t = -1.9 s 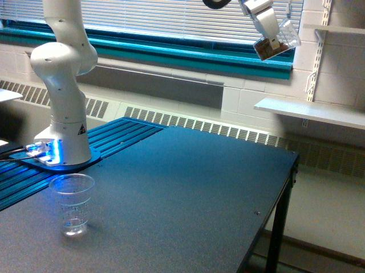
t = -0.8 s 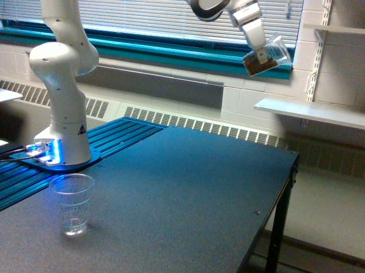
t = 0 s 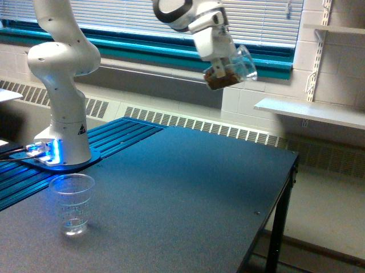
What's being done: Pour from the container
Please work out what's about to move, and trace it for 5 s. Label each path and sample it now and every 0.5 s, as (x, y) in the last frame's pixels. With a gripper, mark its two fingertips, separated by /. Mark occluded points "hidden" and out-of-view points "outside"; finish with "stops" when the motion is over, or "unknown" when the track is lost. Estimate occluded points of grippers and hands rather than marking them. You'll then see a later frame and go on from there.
clear glass container: (231, 69) (200, 76) (167, 91) (140, 103) (113, 107) (95, 119) (81, 132) (75, 139) (70, 145) (71, 149) (73, 153)
brown almonds: (221, 80) (192, 85) (161, 99) (136, 109) (110, 112) (94, 121) (82, 132) (78, 139) (75, 146) (75, 149) (77, 154)
gripper: (226, 76)/(227, 76) (194, 83)/(196, 83) (160, 97)/(163, 97) (133, 110)/(136, 110) (109, 112)/(112, 112) (93, 121)/(96, 121) (81, 132)/(85, 133) (74, 139)/(78, 139) (75, 141)/(79, 142) (76, 144)/(79, 145) (78, 147)/(81, 148)

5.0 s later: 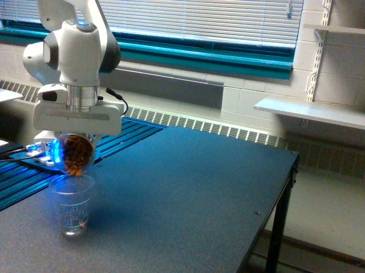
clear glass container: (73, 153) (72, 155) (75, 156) (76, 157) (76, 157) (76, 156) (76, 157) (77, 158) stops
brown almonds: (77, 154) (76, 159) (77, 170) (78, 177) (78, 183) (77, 187) (77, 191) (77, 194) (77, 198) (77, 202) (77, 205)
gripper: (78, 147)/(81, 148) (77, 150)/(80, 151) (79, 152)/(82, 152) (80, 152)/(83, 153) stops

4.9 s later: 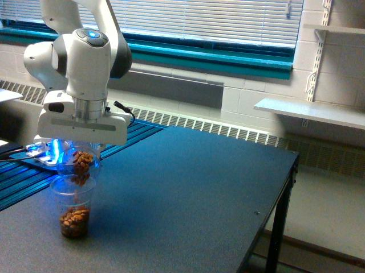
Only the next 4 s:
brown almonds: (77, 205) (78, 207) (78, 209) (78, 213) (77, 217) stops

